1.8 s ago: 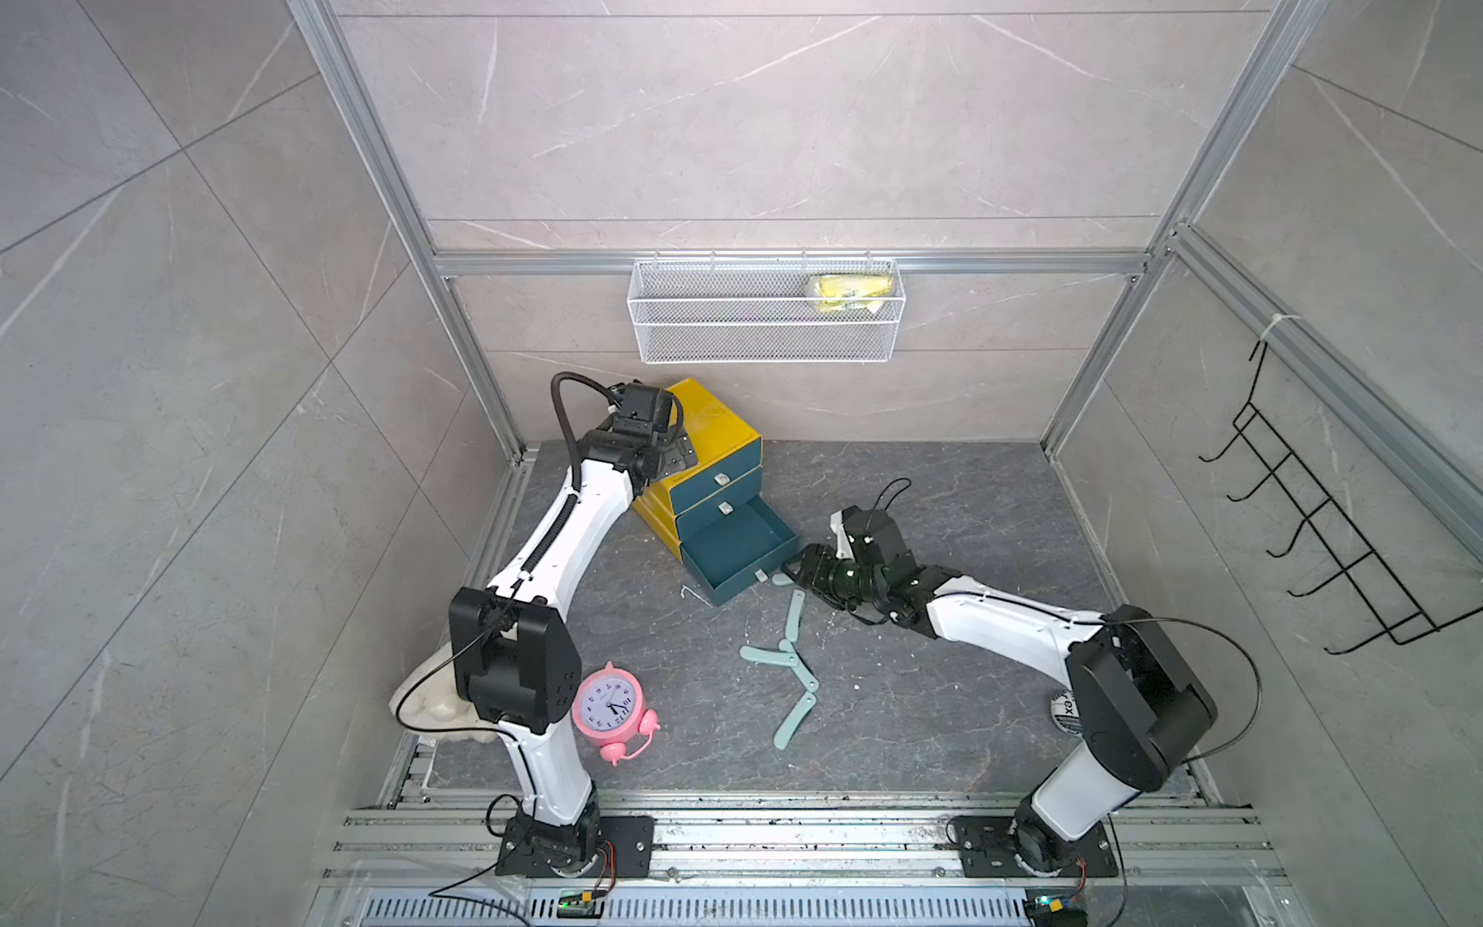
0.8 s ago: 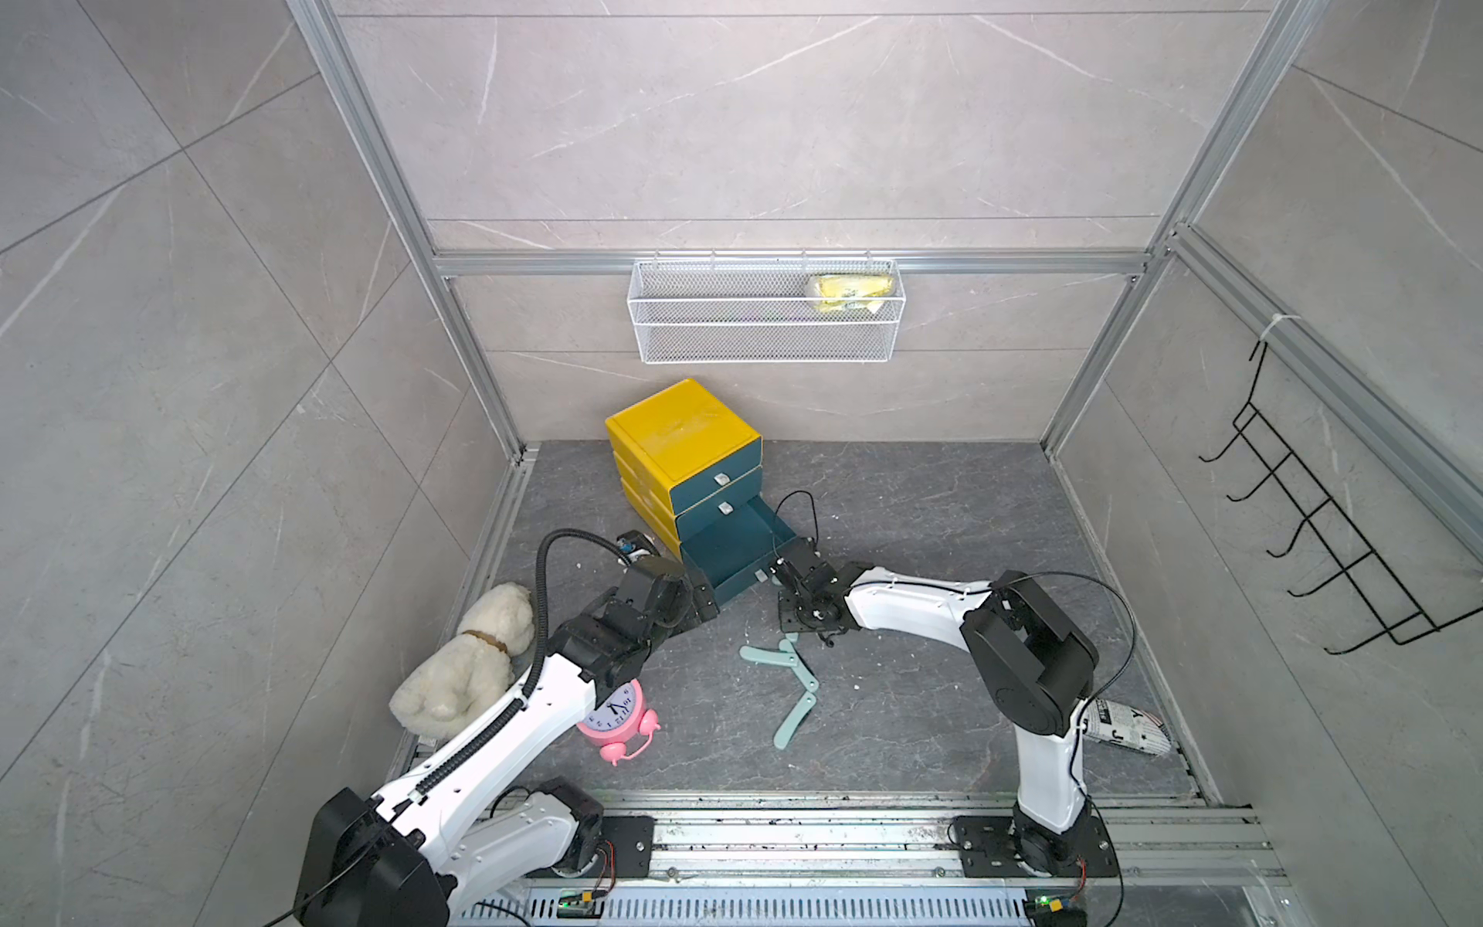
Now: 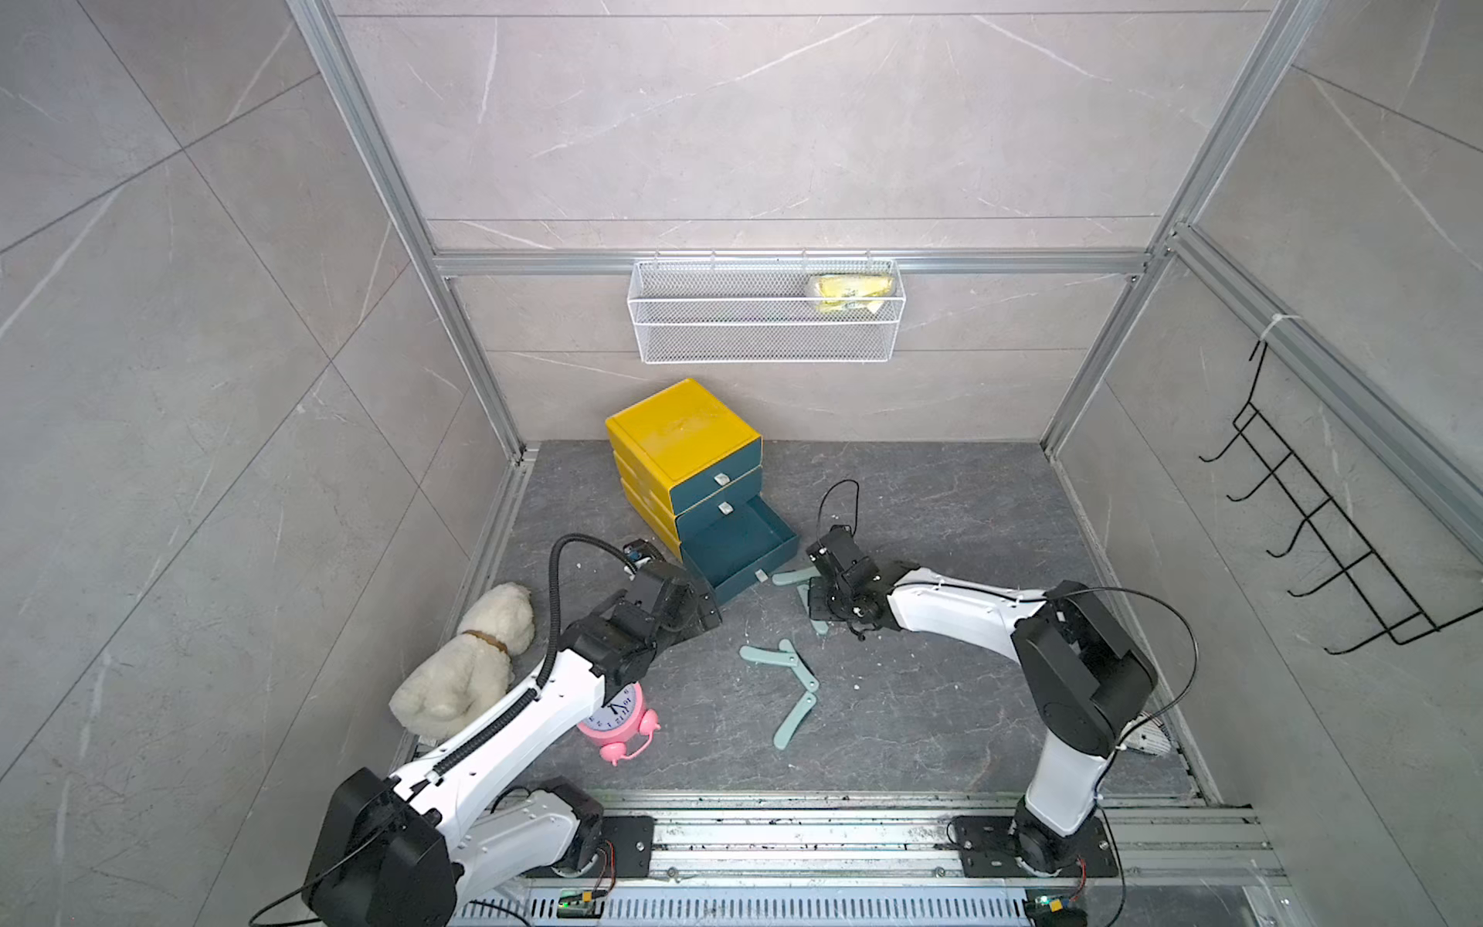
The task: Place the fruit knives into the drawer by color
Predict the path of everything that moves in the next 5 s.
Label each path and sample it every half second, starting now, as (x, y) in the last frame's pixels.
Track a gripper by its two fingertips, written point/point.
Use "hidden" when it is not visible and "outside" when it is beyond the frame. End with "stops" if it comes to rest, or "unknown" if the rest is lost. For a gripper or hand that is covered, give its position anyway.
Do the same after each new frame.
mint green folding fruit knife: (813, 610) (813, 610) (812, 609) (809, 605) (802, 595) (770, 544) (747, 521) (749, 533) (752, 545) stops
robot's left gripper: (655, 618)/(710, 597) (657, 621)/(712, 600) (657, 626)/(711, 605) (661, 630)/(715, 610) (661, 632)/(715, 612) (661, 633)/(715, 613) (662, 636)/(716, 617) (667, 638)/(721, 621) (704, 641)/(758, 634) (774, 699)/(819, 719) (782, 714)/(807, 730)
robot's right gripper: (821, 600)/(827, 600) (795, 586)/(823, 585) (808, 618)/(835, 613) (811, 627)/(831, 622) (818, 625)/(828, 622) (787, 572)/(798, 570) (739, 541)/(750, 541) (733, 540)/(758, 543) (797, 544)/(823, 549) (848, 572)/(874, 580) (856, 565)/(882, 575)

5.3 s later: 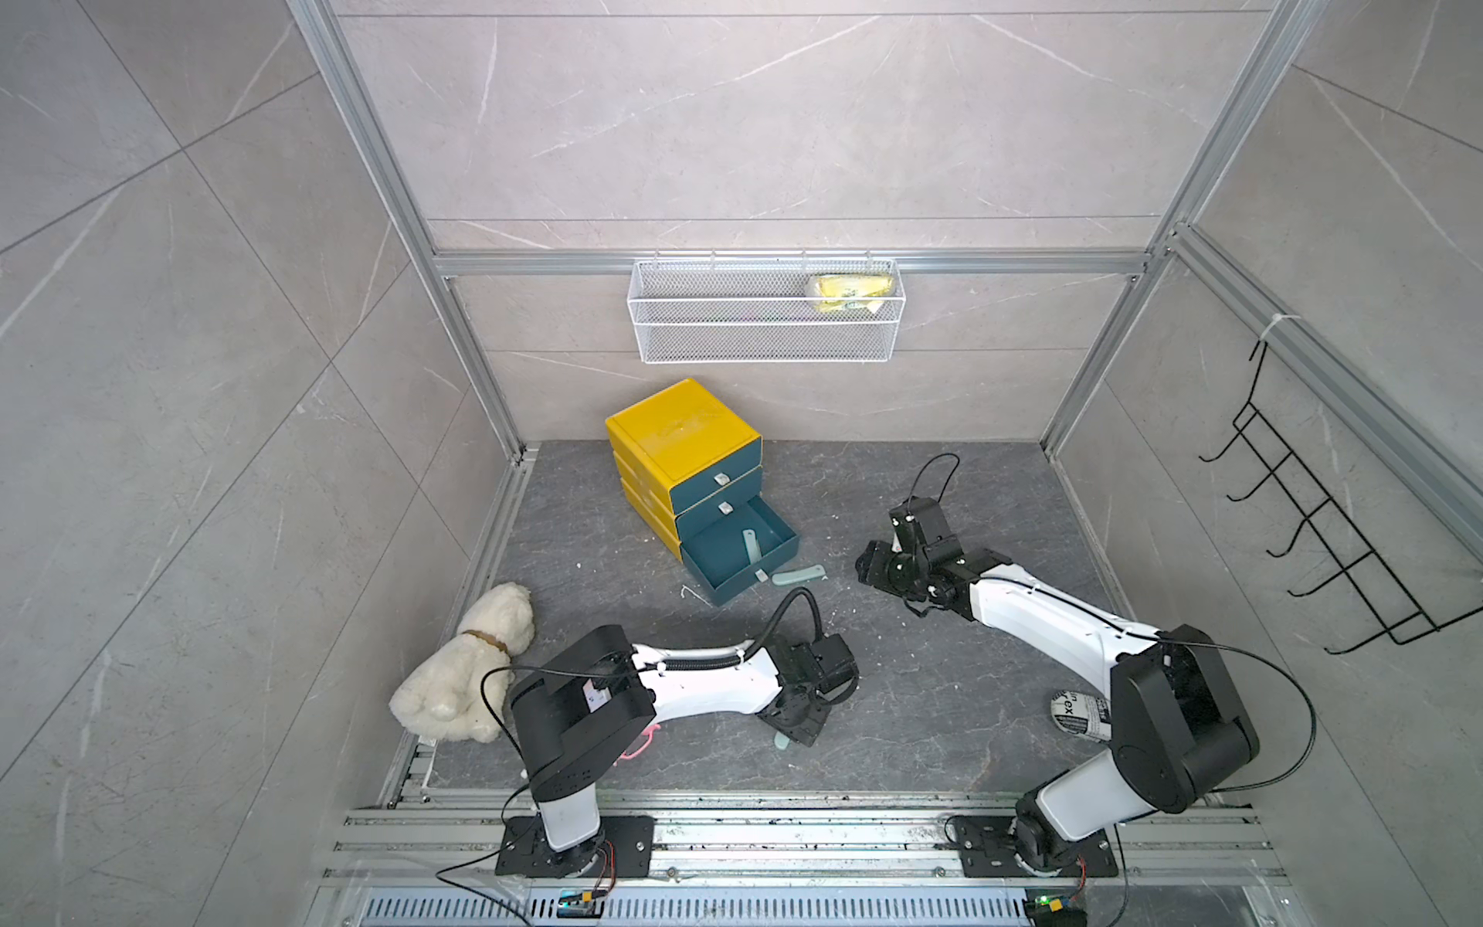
mint green folding fruit knife: (795, 721) (788, 718) hidden hidden hidden hidden hidden hidden (737, 561) stops
robot's left gripper: (789, 718)/(801, 726) (781, 711)/(794, 720) (766, 636)/(779, 643) (731, 539)/(744, 542) (729, 536)/(741, 539) (721, 534)/(757, 545) (733, 536)/(795, 548) (658, 578)/(725, 583) (659, 592)/(725, 598) stops
robot's right gripper: (857, 564)/(882, 573) (856, 564)/(881, 574) (856, 563)/(881, 573) (856, 565)/(880, 574) (855, 574)/(879, 584) (849, 582)/(875, 592) (797, 619)/(821, 616) (739, 654)/(762, 642) (751, 669)/(774, 655) (757, 682)/(774, 668) (765, 673)/(776, 664)

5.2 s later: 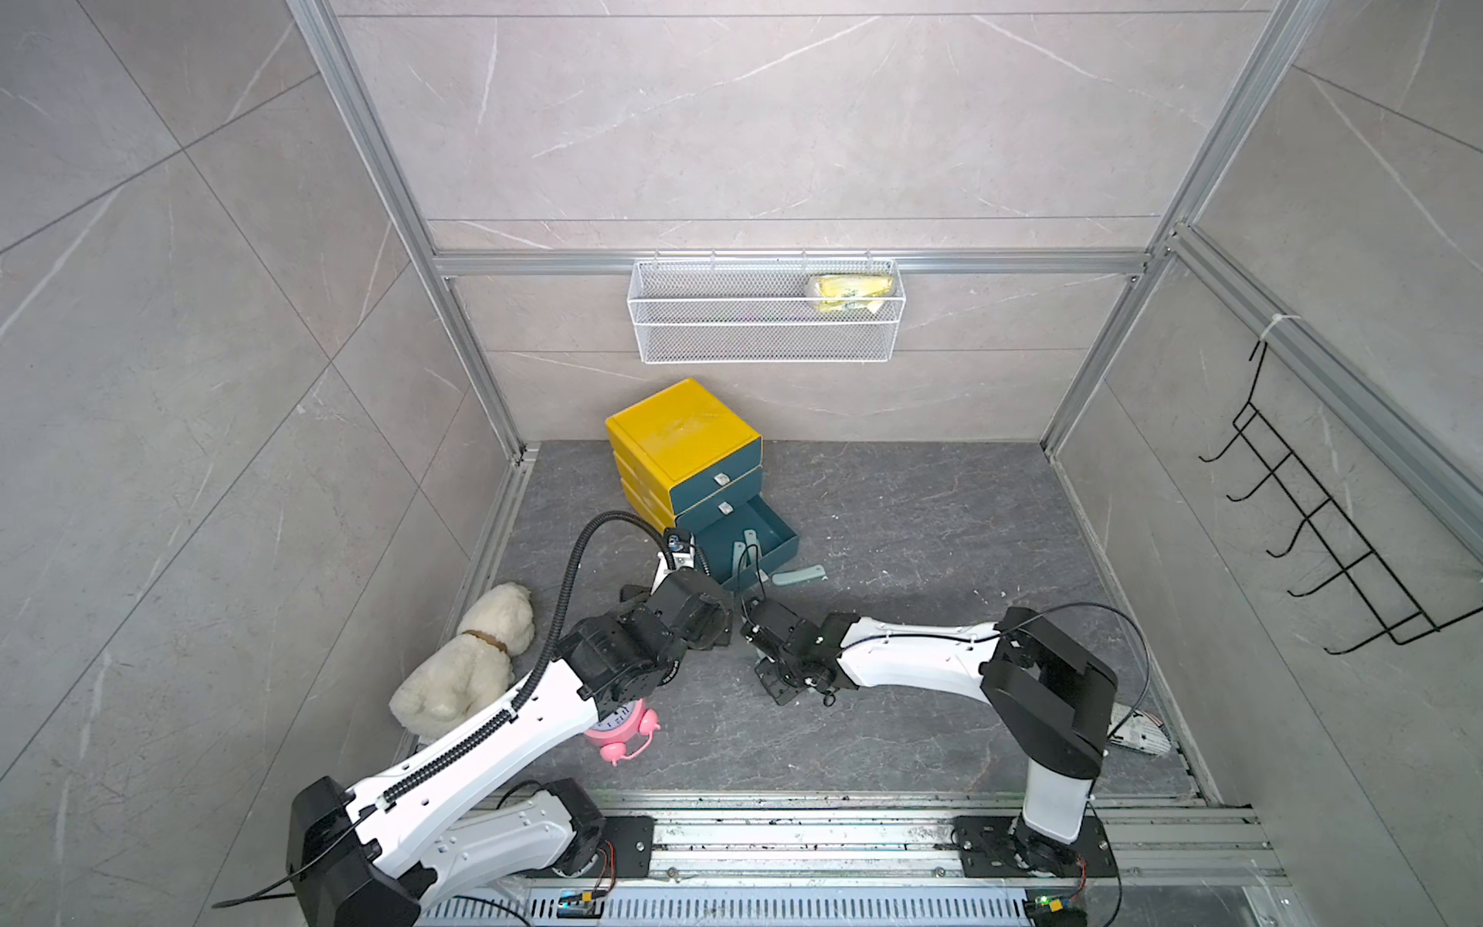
mint green folding fruit knife: hidden (760, 577) (750, 537) (748, 550) stops
robot's left gripper: (654, 595)/(720, 598) (644, 619)/(709, 617) (654, 622)/(717, 622) (663, 624)/(726, 624) (680, 627)/(741, 628) (745, 660)/(793, 662) (779, 657)/(813, 660) (794, 660)/(826, 665) (808, 643)/(840, 655) (795, 641)/(831, 654) (793, 651)/(825, 659)
robot's right gripper: (774, 674)/(784, 665) (756, 560)/(768, 556) (743, 536)/(755, 537) (735, 527)/(759, 532) (768, 527)/(794, 533) (851, 568)/(877, 576) (874, 573)/(900, 583) (882, 576)/(907, 587) stops

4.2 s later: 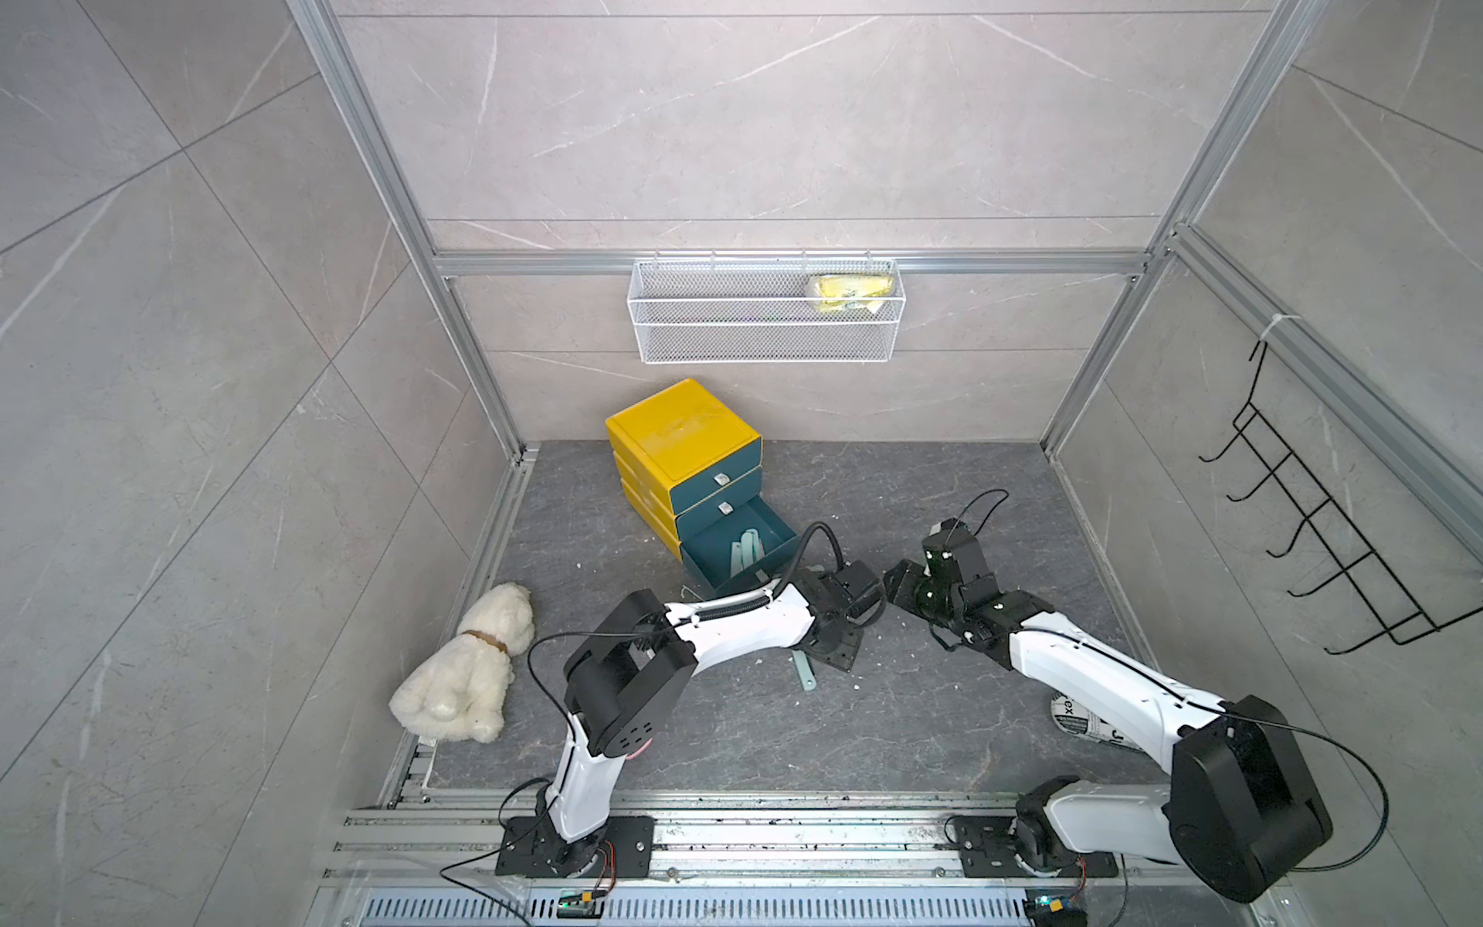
mint green folding fruit knife: (802, 665) (805, 664) (808, 663) (811, 663) (804, 657) hidden hidden hidden hidden hidden (760, 547)
robot's left gripper: (810, 639)/(844, 654) (782, 650)/(817, 661) (803, 648)/(830, 656) (805, 640)/(825, 649) (808, 639)/(819, 644) (780, 552)/(792, 556) (748, 515)/(760, 520) (737, 515)/(767, 529) (763, 492)/(816, 513) (739, 550)/(796, 567) (694, 607)/(754, 616)
robot's right gripper: (885, 577)/(910, 588) (886, 578)/(911, 589) (891, 574)/(916, 586) (891, 574)/(915, 586) (892, 575)/(916, 588) (889, 577)/(912, 589) (887, 577)/(910, 589) (885, 577)/(909, 590) (883, 579)/(906, 591) (841, 581)/(865, 589) (809, 545)/(822, 548)

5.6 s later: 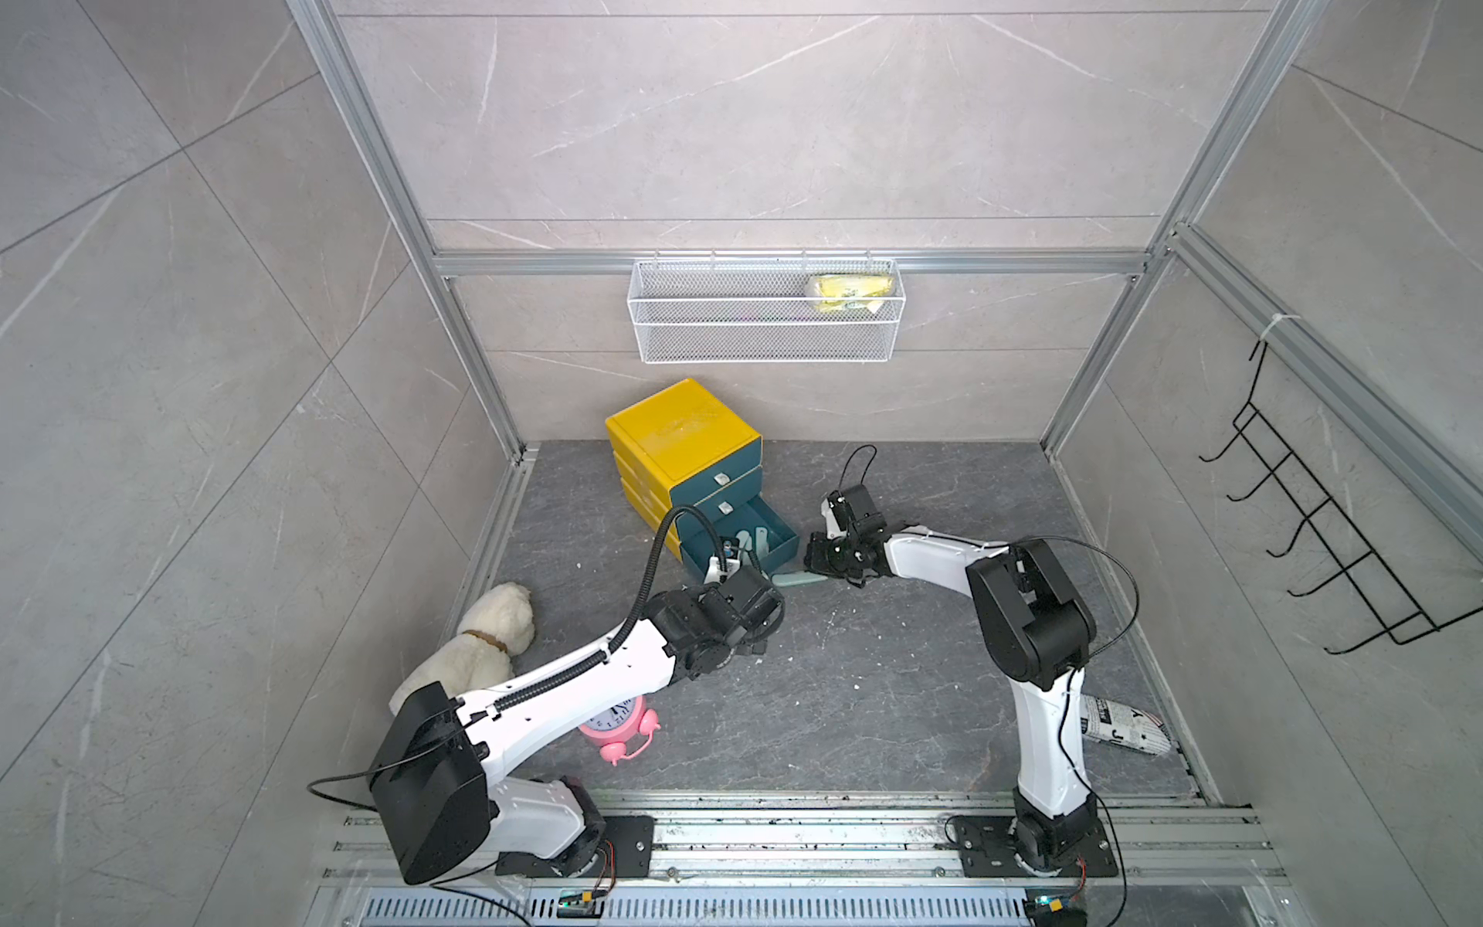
mint green folding fruit knife: (799, 577) (788, 600) hidden hidden (790, 595) (774, 574) (757, 552) stops
robot's left gripper: (690, 610)/(750, 617) (689, 610)/(751, 617) (669, 618)/(731, 621) (660, 621)/(722, 619) (659, 621)/(722, 619) (658, 624)/(720, 621) (658, 626)/(720, 622) (653, 616)/(716, 610) (625, 488)/(689, 467) (620, 467)/(677, 454) (619, 468)/(676, 455)
robot's right gripper: (804, 563)/(812, 564) (796, 604)/(816, 604) (777, 604)/(802, 595) (787, 609)/(803, 602) (799, 620)/(811, 615) (805, 605)/(817, 601) (747, 530)/(759, 528) (739, 537)/(765, 536) (774, 539)/(800, 544) (789, 574)/(815, 587) (770, 572)/(792, 589)

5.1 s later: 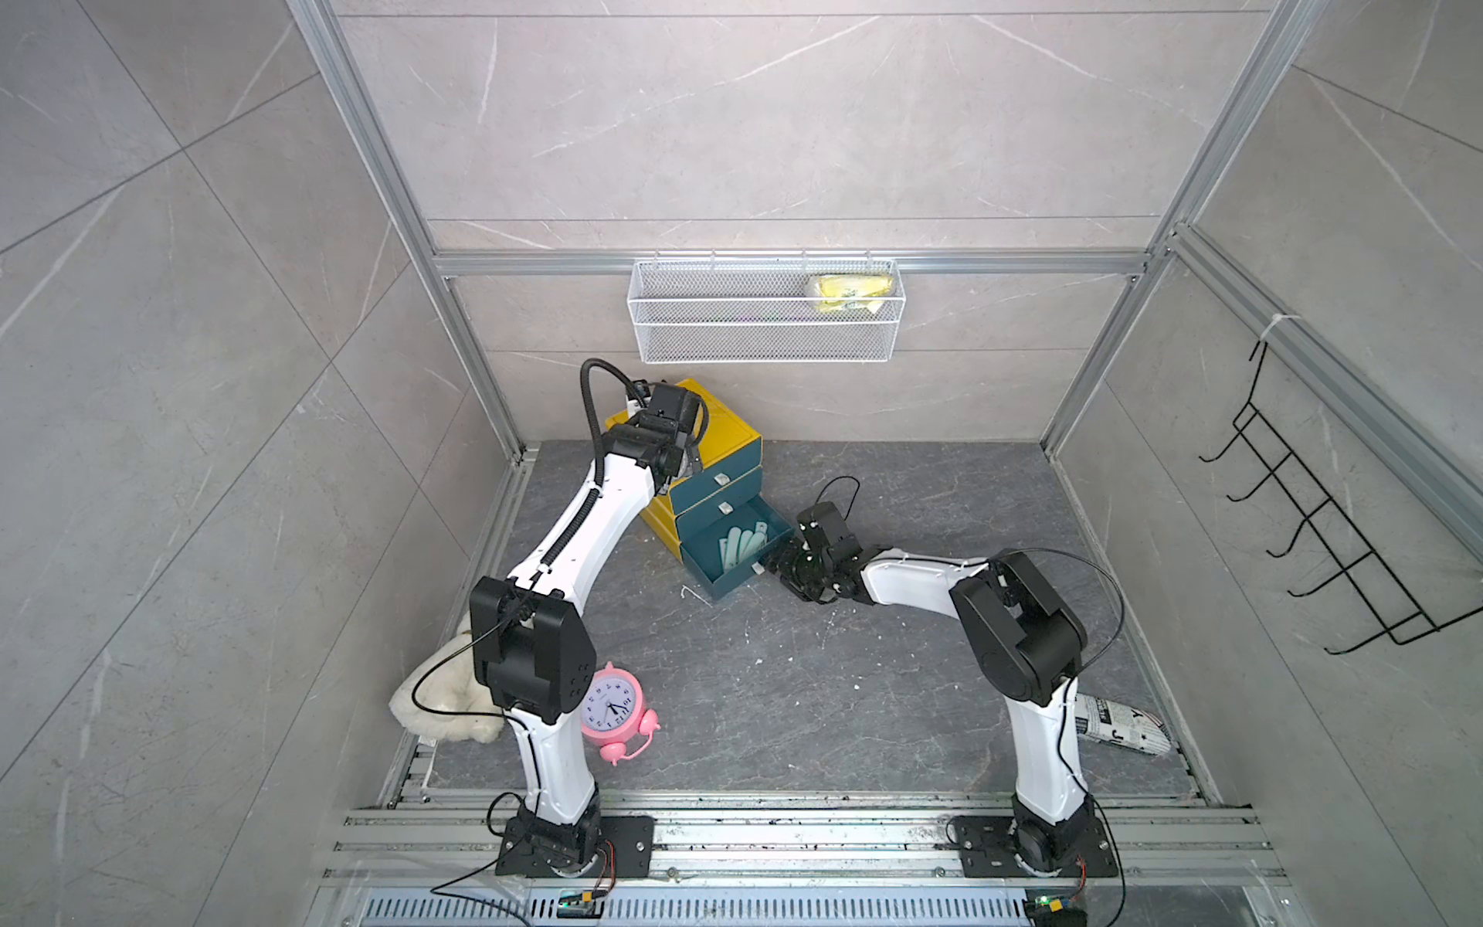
teal drawer of yellow cabinet: (735, 542) (714, 524) stops
robot's left gripper: (619, 468)/(676, 456) (624, 467)/(680, 454) (627, 465)/(683, 451) (619, 458)/(678, 444) (623, 498)/(683, 483) (603, 533)/(660, 525) (570, 557)/(625, 551) (559, 600)/(614, 594) stops
robot's right gripper: (760, 560)/(781, 579) (731, 531)/(748, 552) (726, 525)/(741, 548) (762, 545)/(780, 569) (828, 528)/(859, 541) (869, 523)/(917, 537) (926, 506)/(977, 528) (956, 515)/(1009, 541) (981, 534)/(1043, 554) (971, 574)/(1031, 588) (944, 561)/(1003, 567)

